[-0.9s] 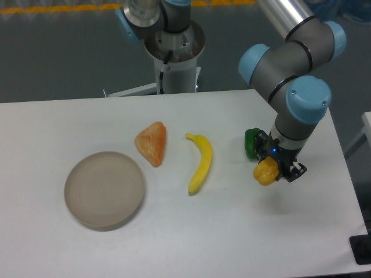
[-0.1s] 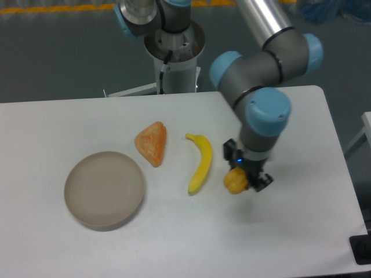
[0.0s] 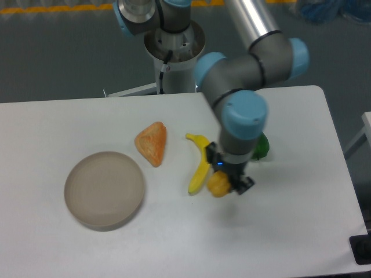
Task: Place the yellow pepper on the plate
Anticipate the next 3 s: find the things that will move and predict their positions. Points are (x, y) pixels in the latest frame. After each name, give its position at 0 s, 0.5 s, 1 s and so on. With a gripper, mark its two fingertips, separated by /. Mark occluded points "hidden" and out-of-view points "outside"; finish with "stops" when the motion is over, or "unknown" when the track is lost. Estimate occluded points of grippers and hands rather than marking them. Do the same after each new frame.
yellow bell pepper: (220, 184) (148, 189) (122, 195) (108, 197) stops
gripper: (231, 181)/(231, 181) (136, 187)/(136, 186) (108, 194)/(103, 187) (112, 204)/(96, 178) (182, 195)/(159, 172) (260, 186)/(233, 163) (278, 184)/(253, 161)

